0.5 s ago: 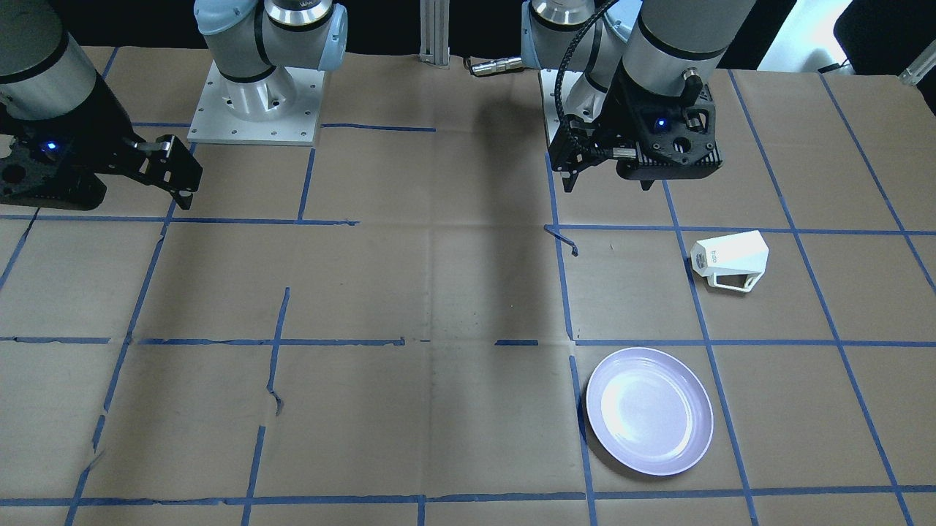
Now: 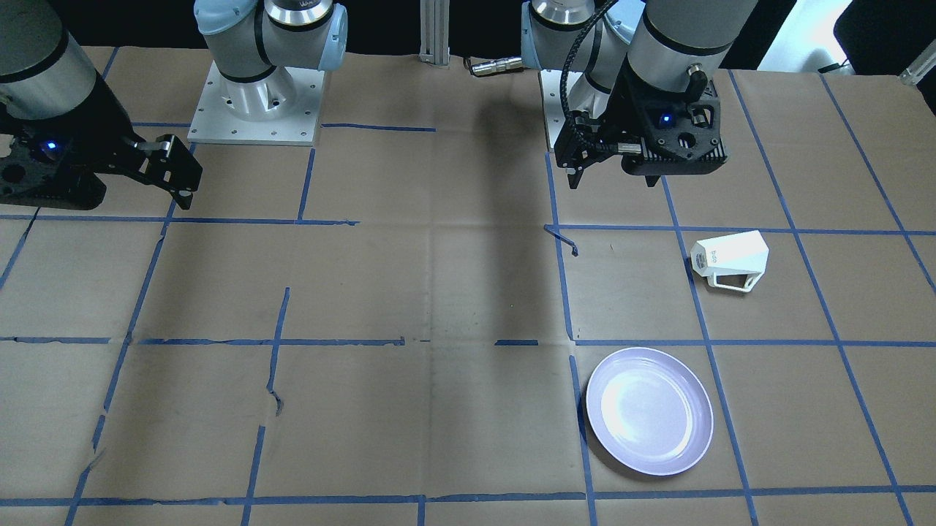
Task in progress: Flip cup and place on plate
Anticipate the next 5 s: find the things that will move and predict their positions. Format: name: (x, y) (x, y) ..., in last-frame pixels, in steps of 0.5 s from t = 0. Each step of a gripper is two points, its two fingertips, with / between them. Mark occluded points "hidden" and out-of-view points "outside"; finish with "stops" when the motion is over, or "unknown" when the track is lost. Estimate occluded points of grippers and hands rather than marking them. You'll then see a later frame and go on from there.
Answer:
white angular cup with handle: (730, 259) (730, 259) (730, 259) (730, 259) (730, 259) (730, 259) (730, 259) (732, 258) (735, 257) (738, 256) (767, 234)
robot's left gripper: (644, 183)/(575, 184) (704, 177)/(636, 177) (822, 164)/(760, 158) (898, 152)/(843, 140) (877, 193)/(837, 171) (818, 239)/(805, 211) (768, 253)/(769, 223) (750, 251)/(765, 223) (747, 247)/(762, 224) (756, 237)/(756, 235) (790, 211)/(791, 210)

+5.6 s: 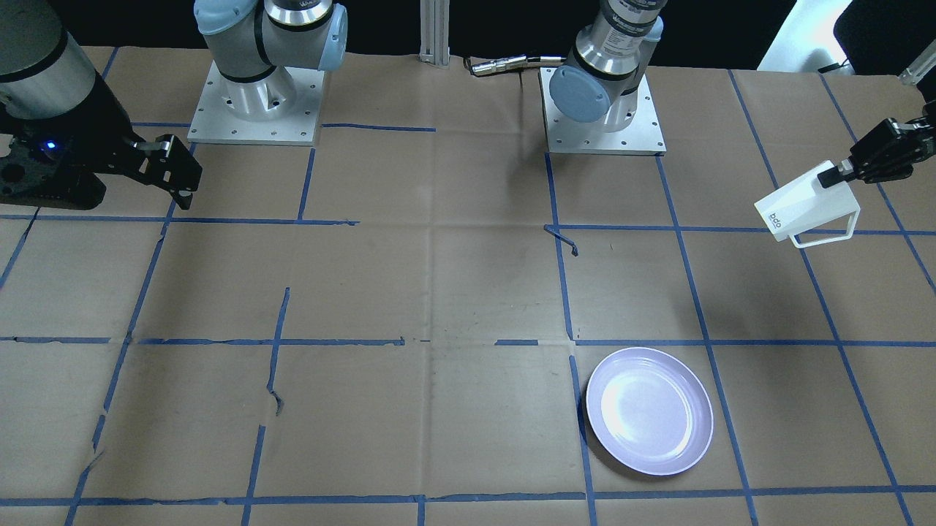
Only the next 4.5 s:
white angular cup with handle: (807, 205) (830, 233) (796, 293) (732, 370) (694, 396) (673, 390) (651, 383) stops
robot's left gripper: (819, 185)/(818, 184) (823, 206)/(821, 205) (780, 263)/(778, 263) (719, 347)/(717, 346) (657, 387)/(654, 387) (633, 383)/(631, 382) (642, 378)/(634, 377) (696, 351)/(635, 339) (695, 252)/(620, 249) (643, 213)/(568, 210)

